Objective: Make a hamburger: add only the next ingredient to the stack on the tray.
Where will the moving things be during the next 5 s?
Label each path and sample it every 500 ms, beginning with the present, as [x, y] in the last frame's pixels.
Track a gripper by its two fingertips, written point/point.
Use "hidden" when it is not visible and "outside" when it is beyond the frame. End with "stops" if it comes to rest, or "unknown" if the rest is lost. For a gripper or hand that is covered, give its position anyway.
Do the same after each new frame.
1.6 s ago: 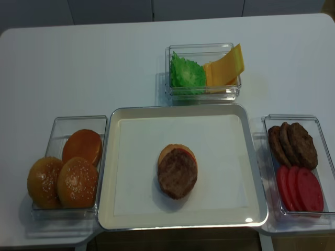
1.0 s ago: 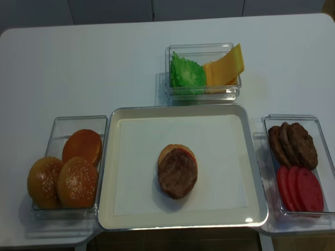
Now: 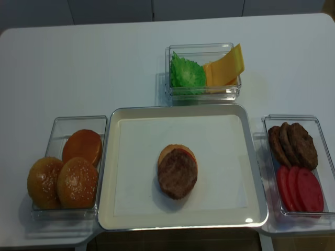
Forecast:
yellow cheese slice: [227, 67] [227, 67] [227, 67] [227, 67] [227, 67] [227, 67] [227, 68] [227, 68] [233, 60] [239, 52] [246, 57]
black robot gripper: outside outside [308, 149]/[312, 135] [265, 81]/[267, 65] [238, 64]/[238, 42] [234, 68]/[232, 48] [236, 65]/[233, 50] [237, 62]/[233, 51] [242, 53]/[239, 44] [246, 43]/[244, 36] [252, 50]/[252, 43]

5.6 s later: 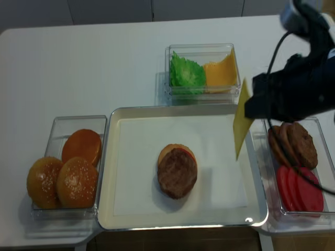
yellow cheese slice: [243, 119] [194, 149] [160, 165] [162, 173] [167, 174] [172, 171] [175, 169] stops
black robot gripper: [247, 113]/[248, 106] [196, 145]/[196, 139] [160, 159]/[161, 153] [166, 164]/[165, 158] [174, 164]/[172, 157] [179, 162]/[176, 156] [181, 161]/[179, 155] [184, 163]/[181, 151] [189, 165]/[185, 145] [235, 149]/[226, 127] outside

